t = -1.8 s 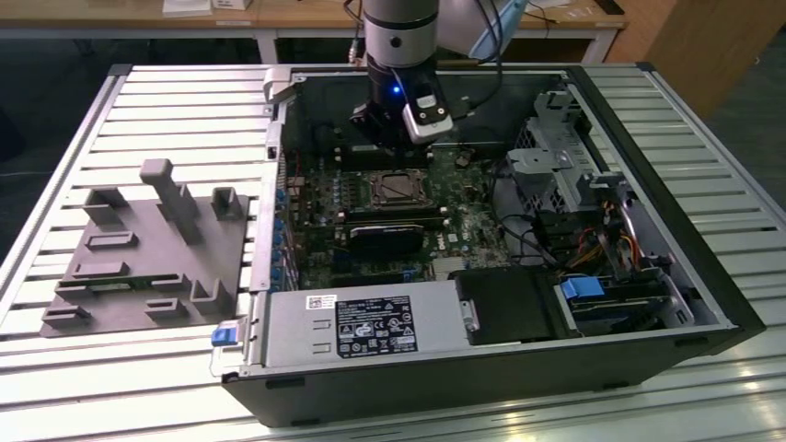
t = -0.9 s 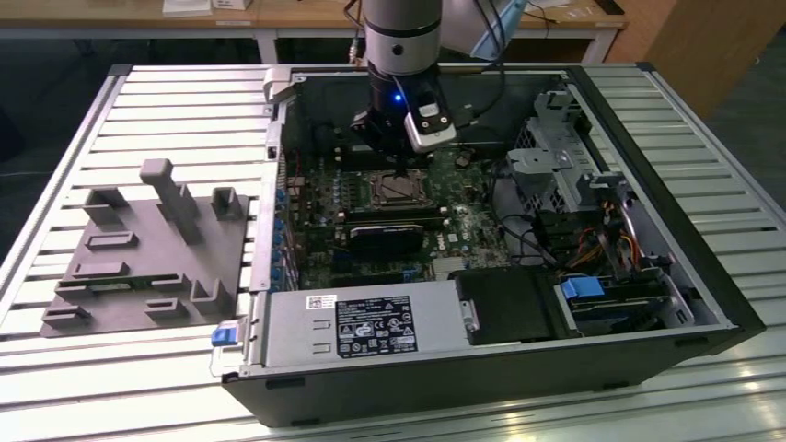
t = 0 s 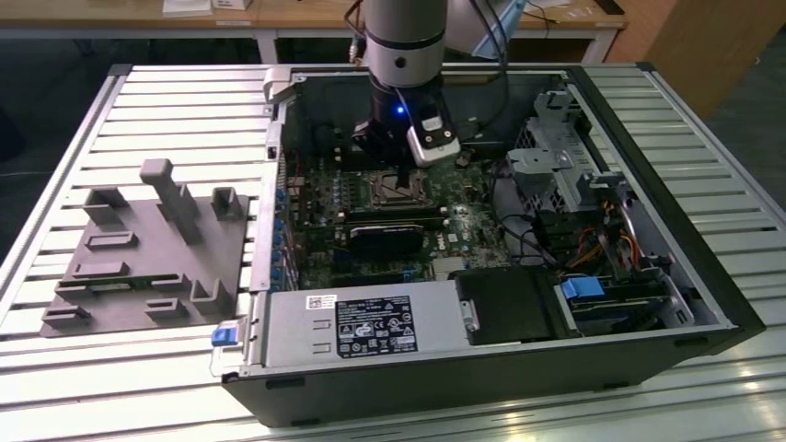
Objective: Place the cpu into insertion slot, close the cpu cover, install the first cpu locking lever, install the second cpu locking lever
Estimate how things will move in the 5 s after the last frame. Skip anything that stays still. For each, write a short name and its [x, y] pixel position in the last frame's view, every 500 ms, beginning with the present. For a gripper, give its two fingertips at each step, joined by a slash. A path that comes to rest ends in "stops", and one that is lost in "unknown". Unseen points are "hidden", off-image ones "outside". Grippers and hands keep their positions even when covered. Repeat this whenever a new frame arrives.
metal CPU locking lever: [386, 169] [385, 172] [385, 174] [384, 177] [382, 180] [380, 184] [377, 186] [375, 187] [373, 189] stops
gripper: [404, 188]/[404, 188] [405, 192]/[405, 192] [404, 193]/[404, 193] [402, 196]/[402, 196] [399, 199]/[399, 199] [395, 202]/[395, 202] [393, 203]/[393, 203] [389, 204]/[389, 204] [384, 206]/[384, 206] [381, 208]/[381, 208] [378, 209]/[378, 209]

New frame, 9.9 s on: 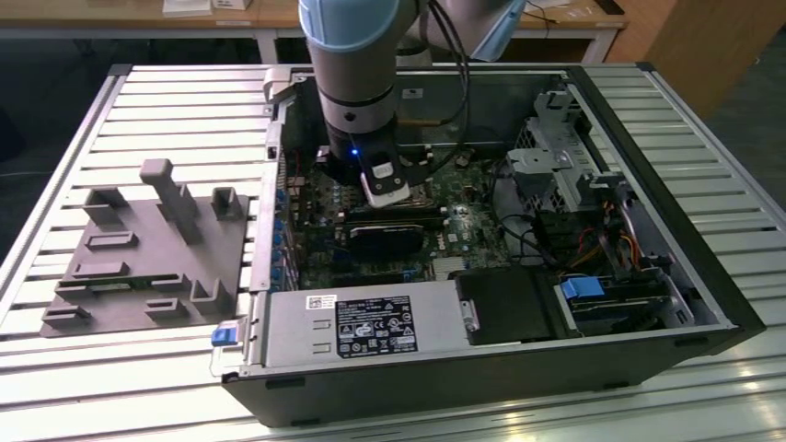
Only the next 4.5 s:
gripper: [371, 203]/[371, 203] [381, 202]/[381, 202] [394, 201]/[393, 201] [400, 201]/[400, 201] [400, 198]/[400, 198] [399, 193]/[399, 193] [399, 189]/[399, 189] [399, 186]/[399, 186] stops

